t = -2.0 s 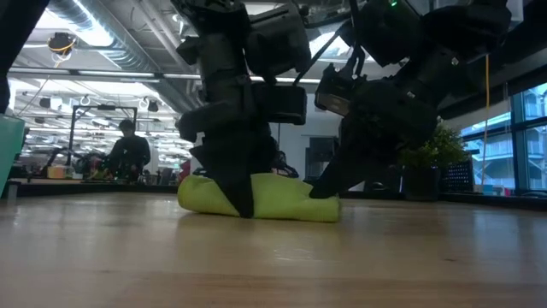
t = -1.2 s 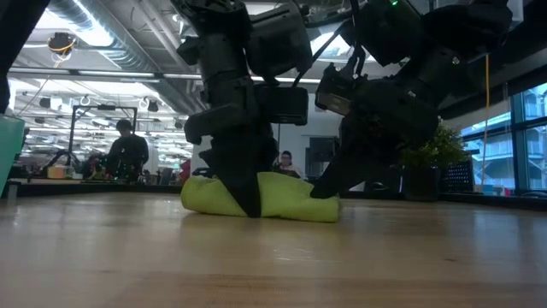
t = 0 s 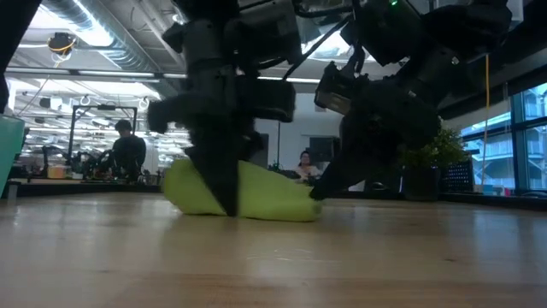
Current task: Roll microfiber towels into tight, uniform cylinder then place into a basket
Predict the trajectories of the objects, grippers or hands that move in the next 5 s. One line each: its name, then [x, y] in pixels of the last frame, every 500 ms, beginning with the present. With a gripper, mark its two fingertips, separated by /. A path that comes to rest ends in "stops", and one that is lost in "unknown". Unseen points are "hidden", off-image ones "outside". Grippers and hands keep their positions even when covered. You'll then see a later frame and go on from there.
yellow rolled microfiber towel: [238, 192] [227, 157] [142, 70] [37, 16] hidden hidden hidden hidden hidden hidden hidden
robot's left gripper: [235, 214]/[233, 215] [217, 178]/[214, 178] [145, 95]/[142, 93] outside outside outside outside outside outside outside outside
robot's right gripper: [310, 191]/[309, 193] [313, 91]/[306, 104] outside/[275, 13] outside outside outside outside stops

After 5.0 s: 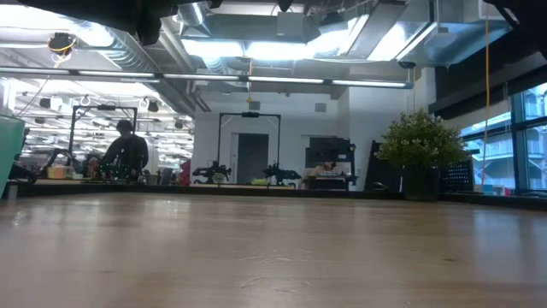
robot's left gripper: outside outside outside outside [6, 6]/outside outside [113, 3]/outside [115, 20]/outside [131, 43]/[97, 13] [136, 61]/[100, 34] [137, 63]/[102, 38]
robot's right gripper: outside outside outside outside outside outside outside outside outside outside [478, 18]/[478, 19]

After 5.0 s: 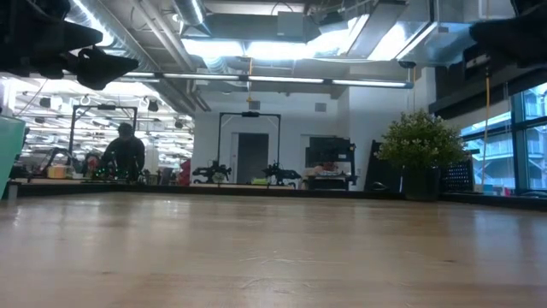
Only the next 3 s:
robot's right gripper: [478, 18]/[478, 19] [490, 40]/[490, 40] stops

